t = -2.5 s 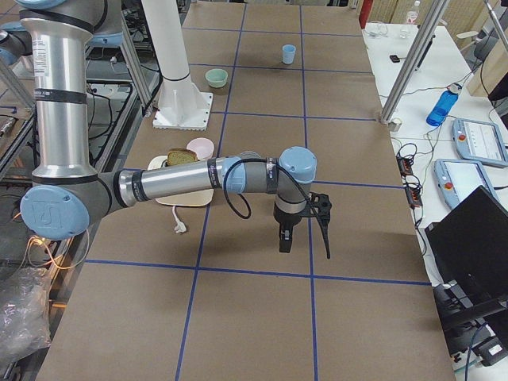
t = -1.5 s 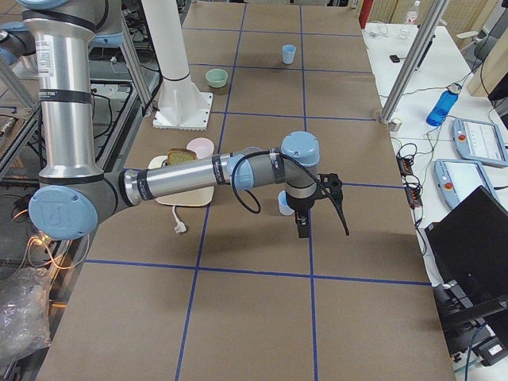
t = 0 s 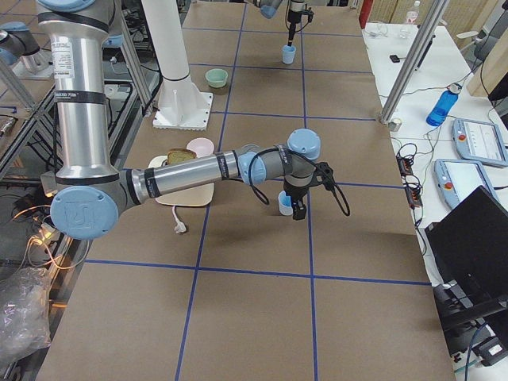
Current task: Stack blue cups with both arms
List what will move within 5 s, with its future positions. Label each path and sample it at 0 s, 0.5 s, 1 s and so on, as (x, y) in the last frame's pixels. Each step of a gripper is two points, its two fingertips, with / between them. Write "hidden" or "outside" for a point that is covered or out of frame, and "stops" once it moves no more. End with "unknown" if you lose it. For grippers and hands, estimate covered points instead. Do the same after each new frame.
light blue cup: (289, 54) (289, 54) (287, 55) (289, 56) (292, 61) (291, 72) (289, 83) (287, 90) (284, 95) (281, 101) (280, 104)
robot's left gripper: (289, 40)/(288, 46) (287, 45)/(286, 50) (285, 48)/(284, 51) (286, 51)/(286, 51) (292, 55)/(292, 55) (288, 69)/(288, 69) (287, 79)/(287, 79) (284, 87)/(284, 88) (282, 93)/(282, 94) (279, 97)/(279, 97) (277, 99)/(277, 99)

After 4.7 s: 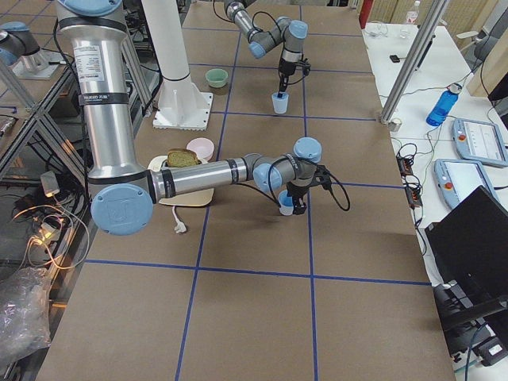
light blue cup: (286, 203) (286, 203) (285, 203) (286, 199) (290, 187) (294, 175) (292, 152) (289, 126) (286, 108) (286, 97) (287, 92)
robot's left gripper: (278, 97)/(278, 98) (277, 100)/(277, 100) (276, 100)/(276, 100) (279, 96)/(278, 101) (285, 88)/(285, 94) (291, 75)/(291, 81) (297, 58)/(296, 64) (302, 45)/(298, 52) stops
robot's right gripper: (289, 197)/(295, 213) (288, 199)/(293, 212) (288, 201)/(292, 212) (289, 206)/(289, 207) (290, 202)/(291, 203) (297, 184)/(297, 184) (301, 154)/(301, 154) (293, 128)/(293, 129) (286, 112)/(286, 112) (287, 101)/(287, 102) (288, 95)/(288, 95)

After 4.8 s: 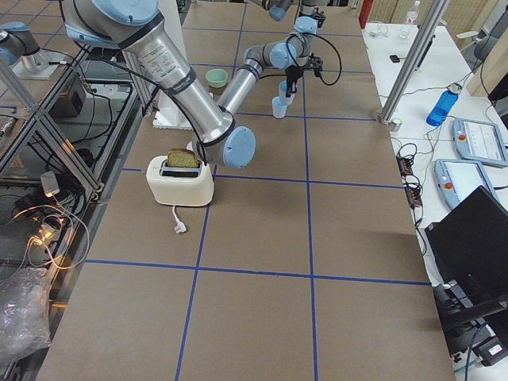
light blue cup: (287, 93) (287, 91) (285, 91) (282, 92) (281, 98) (280, 105) stops
robot's left gripper: (300, 42)/(296, 49) (300, 42)/(296, 49) (300, 42)/(296, 49) (300, 42)/(296, 49) (300, 42)/(296, 49) (300, 43)/(295, 50) (301, 41)/(297, 48) (307, 31)/(303, 38) (311, 7)/(306, 14) outside outside
robot's right gripper: (287, 97)/(287, 97) (287, 94)/(287, 95) (285, 95)/(285, 96) (283, 96)/(283, 96) (282, 96)/(282, 96) (281, 94)/(282, 99) (285, 88)/(286, 102) (300, 100)/(301, 115) (319, 118)/(321, 135) (328, 155)/(331, 174) (319, 198)/(320, 222)

